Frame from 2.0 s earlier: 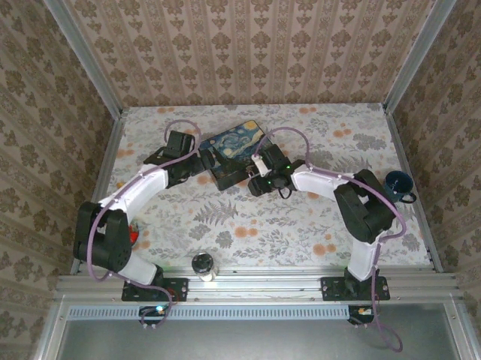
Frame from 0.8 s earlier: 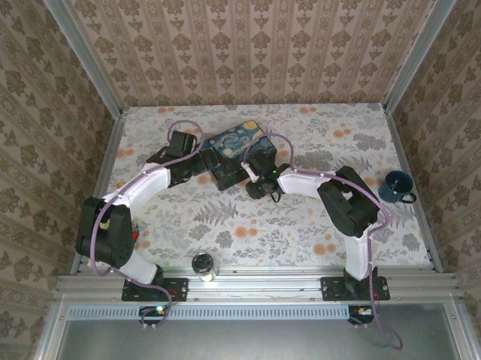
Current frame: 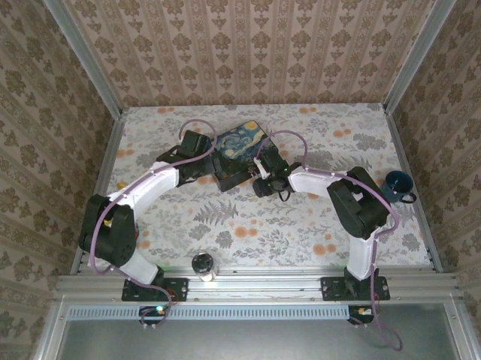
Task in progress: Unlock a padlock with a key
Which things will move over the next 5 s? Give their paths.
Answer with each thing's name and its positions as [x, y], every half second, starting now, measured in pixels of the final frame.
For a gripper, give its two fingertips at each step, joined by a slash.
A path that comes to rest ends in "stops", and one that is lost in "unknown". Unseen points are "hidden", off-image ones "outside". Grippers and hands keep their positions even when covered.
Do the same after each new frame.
brass padlock with key: [255, 178] [255, 178] [257, 179] [259, 180] [257, 178] [257, 177] [257, 175] [257, 174] [257, 172] stops
robot's left gripper: [194, 168]/[218, 160] [194, 167]/[219, 159] [195, 167]/[220, 160] [196, 168]/[222, 162] [200, 165]/[226, 162] [202, 165]/[225, 162] stops
robot's right gripper: [259, 187]/[268, 182] [261, 186]/[265, 184] [265, 185]/[265, 185] [264, 184]/[264, 184] [261, 182]/[261, 182] [259, 179]/[260, 180] [261, 178]/[261, 178] [262, 177]/[262, 177] [262, 174]/[263, 175] [261, 172]/[262, 173] [263, 170]/[263, 170]

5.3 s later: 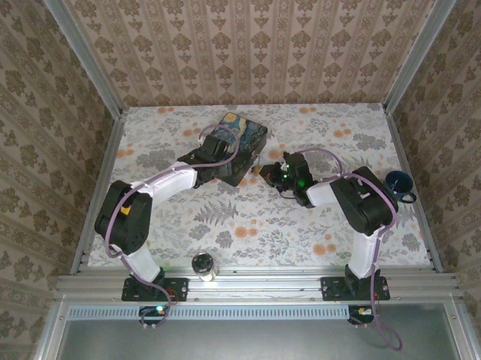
Starry Night tin box: [237, 148] [237, 149] [237, 149] [237, 149] [237, 149] [237, 149] [241, 153] [247, 157] [250, 159] [251, 158] [255, 157]
brass padlock with key: [257, 167] [257, 169] hidden hidden hidden hidden hidden [267, 182] [268, 182] [269, 182] [273, 179]
robot's right gripper: [261, 168]/[261, 169] [261, 173]/[265, 175] [258, 175]/[273, 176] [254, 176]/[269, 170] [253, 175]/[265, 169] [260, 172]/[264, 170] [265, 186]/[270, 184] [266, 190]/[271, 189] [269, 188]/[273, 187] [269, 185]/[273, 186] [273, 179]/[276, 181]

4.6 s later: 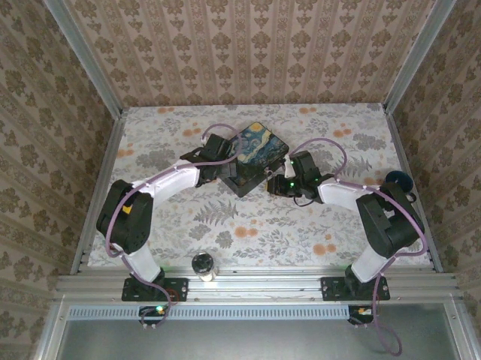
Starry Night tin box: [252, 158] [256, 157] [257, 154] [257, 152] [260, 154] [264, 156] [266, 157] [265, 156] [265, 155] [256, 154] [250, 154]
brass padlock with key: [270, 182] [274, 178] [276, 171] [278, 169] [280, 172] [283, 177] [284, 176] [286, 171] [288, 166] [293, 162] [296, 172]
robot's left gripper: [206, 166]/[232, 163] [207, 166]/[233, 164] [211, 165]/[233, 163] [213, 165]/[233, 162] [207, 164]/[231, 160] [230, 155]/[257, 158] [234, 163]/[258, 168] [233, 162]/[257, 166] [233, 162]/[257, 166] [225, 162]/[248, 164] [215, 162]/[241, 164]
robot's right gripper: [270, 185]/[274, 185] [274, 177]/[277, 179] [275, 170]/[278, 172] [277, 166]/[280, 169] [277, 173]/[279, 176] [279, 174]/[281, 177] [281, 175]/[283, 178] [283, 168]/[285, 171] [285, 162]/[287, 166] [291, 157]/[294, 160] [293, 169]/[297, 171]

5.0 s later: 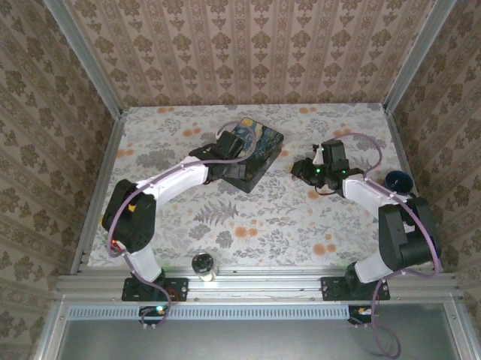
brass padlock with key: [296, 172] [300, 187] stops
robot's left gripper: [215, 162]/[241, 164] [198, 161]/[225, 157] [198, 169]/[223, 161] [206, 168]/[228, 159] [215, 171]/[232, 163] [222, 158]/[237, 152] [218, 153]/[237, 146] [169, 147]/[195, 140] [143, 171]/[172, 168] [142, 175]/[169, 174] [146, 163]/[172, 164]
robot's right gripper: [293, 169]/[297, 171] [296, 187]/[301, 188] [299, 191]/[311, 190] [289, 147]/[302, 146] [271, 129]/[282, 129] [282, 145]/[289, 145] [279, 161]/[292, 161] [309, 156]/[338, 155] [331, 175]/[361, 176] [334, 167]/[362, 169] [326, 165]/[352, 166]

